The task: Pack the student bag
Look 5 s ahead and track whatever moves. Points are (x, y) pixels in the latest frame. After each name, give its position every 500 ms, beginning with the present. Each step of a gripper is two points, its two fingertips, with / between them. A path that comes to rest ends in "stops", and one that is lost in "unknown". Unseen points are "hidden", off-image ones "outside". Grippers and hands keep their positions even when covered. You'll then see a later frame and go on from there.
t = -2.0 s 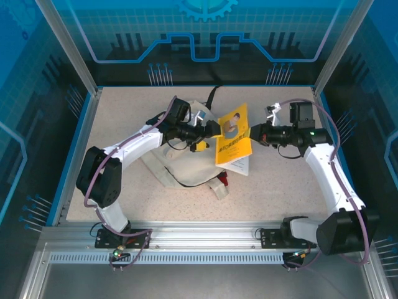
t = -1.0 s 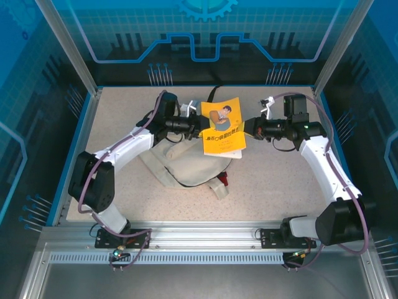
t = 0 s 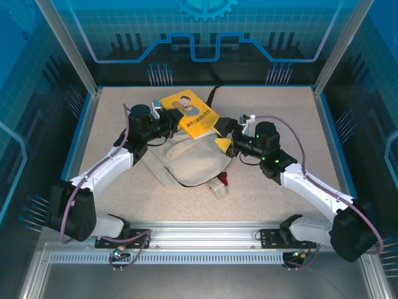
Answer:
yellow book: (190, 114) (191, 113) (196, 118) (238, 127) (271, 135) (269, 143) (268, 143) (268, 144) (263, 143) (244, 141) (226, 139)
robot's left gripper: (185, 117)/(185, 114) (185, 115)/(185, 112) (184, 123)/(186, 111) (183, 143)/(198, 135) (204, 161)/(220, 164) (212, 167)/(224, 171) (215, 166)/(218, 167) (217, 160)/(218, 160) (204, 132)/(205, 132) (201, 119)/(202, 119) (202, 120)/(203, 121)
robot's right gripper: (212, 125)/(216, 140) (201, 118)/(202, 130) (203, 126)/(204, 128) (240, 133)/(242, 135) (272, 142)/(274, 144) (270, 148)/(272, 151) (269, 149)/(271, 151) (270, 149)/(272, 151) (266, 150)/(268, 152) (253, 148)/(255, 149) (228, 147)/(230, 148)

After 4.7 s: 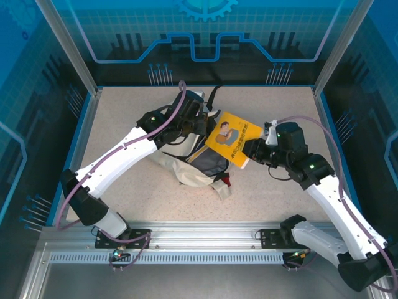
yellow book: (234, 140) (220, 138) (206, 137) (198, 136) hidden hidden hidden hidden hidden hidden hidden
robot's left gripper: (202, 120)/(202, 120) (202, 121)/(203, 121) (203, 123)/(204, 123) (203, 123)/(204, 123) (201, 125)/(201, 125) (184, 134)/(199, 130) (163, 167)/(173, 160) (172, 165)/(177, 161) (179, 152)/(179, 152) (182, 144)/(182, 144) (170, 157)/(178, 151)
robot's right gripper: (243, 147)/(245, 148) (220, 145)/(222, 146) (213, 151)/(215, 153) (196, 139)/(199, 142) (191, 145)/(201, 154) (227, 155)/(237, 163) (224, 150)/(238, 154) (205, 156)/(218, 157) (185, 170)/(193, 169) (179, 170)/(186, 170) (183, 164)/(189, 165)

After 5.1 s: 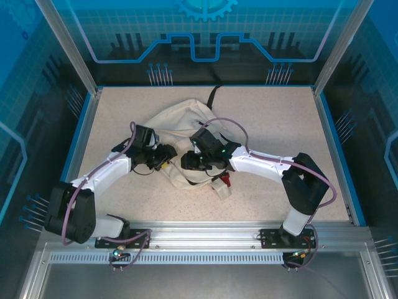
robot's left gripper: (169, 162)/(176, 156) (168, 177)/(175, 171) (171, 182)/(172, 182) (171, 184)/(171, 184) (170, 184)/(170, 184) (169, 185)/(169, 185) (169, 184)/(169, 184) (165, 183)/(170, 178) (167, 182)/(173, 175) (169, 183)/(172, 179) (170, 183)/(173, 180)
robot's right gripper: (183, 165)/(189, 165) (183, 165)/(189, 165) (182, 169)/(186, 169) (177, 176)/(180, 175) (175, 178)/(178, 177) (173, 180)/(174, 179) (176, 176)/(176, 176) (178, 175)/(179, 175) (180, 184)/(187, 182) (181, 182)/(187, 179) (182, 183)/(185, 182)

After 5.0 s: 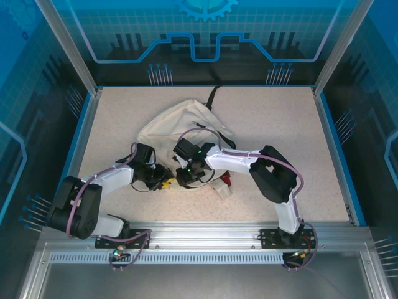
beige backpack: (187, 145) (187, 145) (187, 145) (187, 145) (187, 145) (188, 144) (184, 140) (180, 136) stops
robot's left gripper: (170, 183)/(173, 180) (169, 183)/(173, 179) (168, 177)/(175, 169) (171, 172)/(171, 171) (170, 171)/(170, 170) (169, 169)/(170, 168) (160, 155)/(160, 154) (144, 149)/(152, 141) (155, 170)/(162, 159) (163, 163)/(164, 160) (162, 155)/(163, 154)
robot's right gripper: (182, 183)/(185, 182) (184, 182)/(184, 182) (180, 180)/(180, 180) (180, 178)/(180, 178) (192, 183)/(192, 183) (208, 181)/(208, 181) (190, 172)/(190, 172) (165, 168)/(165, 168) (167, 170)/(167, 170) (174, 172)/(174, 172) (194, 162)/(194, 162)

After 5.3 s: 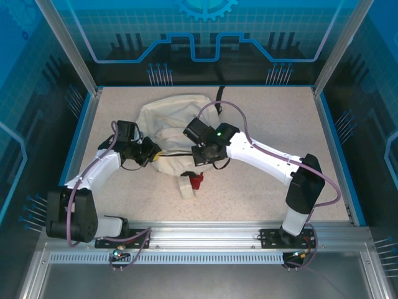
beige backpack: (179, 135) (175, 134) (172, 134) (170, 135) (170, 135) (169, 135) (167, 135) (164, 135) stops
robot's left gripper: (159, 153)/(160, 152) (140, 144)/(142, 140) (141, 161)/(147, 148) (150, 157)/(153, 148) (151, 157)/(151, 155) (149, 160)/(150, 159) (147, 161)/(148, 160) (135, 154)/(136, 152) (134, 158)/(141, 146) (145, 167)/(149, 153) (146, 161)/(146, 160)
robot's right gripper: (204, 158)/(204, 158) (176, 161)/(176, 161) (158, 161)/(158, 161) (158, 164)/(158, 164) (171, 163)/(171, 163) (181, 157)/(181, 157) (197, 151)/(197, 151) (177, 161)/(177, 161) (155, 162)/(155, 162) (157, 163)/(157, 163) (171, 160)/(171, 160)

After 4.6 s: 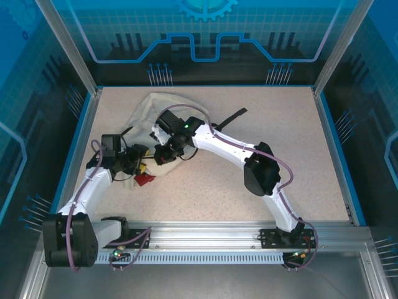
beige backpack: (163, 135) (163, 135) (163, 135) (174, 133) (188, 133) (205, 141) (204, 142) (202, 144) (200, 145) stops
robot's left gripper: (145, 165)/(148, 152) (146, 162)/(146, 161) (146, 163)/(146, 162) (147, 165)/(150, 159) (146, 153)/(157, 140) (169, 149)/(183, 138) (209, 135)/(220, 130) (221, 131)/(230, 129) (220, 132)/(229, 130) (218, 135)/(225, 135) (218, 134)/(224, 134)
robot's right gripper: (158, 164)/(158, 164) (176, 157)/(176, 157) (187, 146)/(187, 146) (197, 142)/(197, 142) (234, 138)/(234, 138) (245, 142)/(259, 144) (242, 124)/(255, 130) (242, 130)/(252, 137) (238, 144)/(242, 146) (234, 150)/(238, 153) (235, 148)/(240, 151)

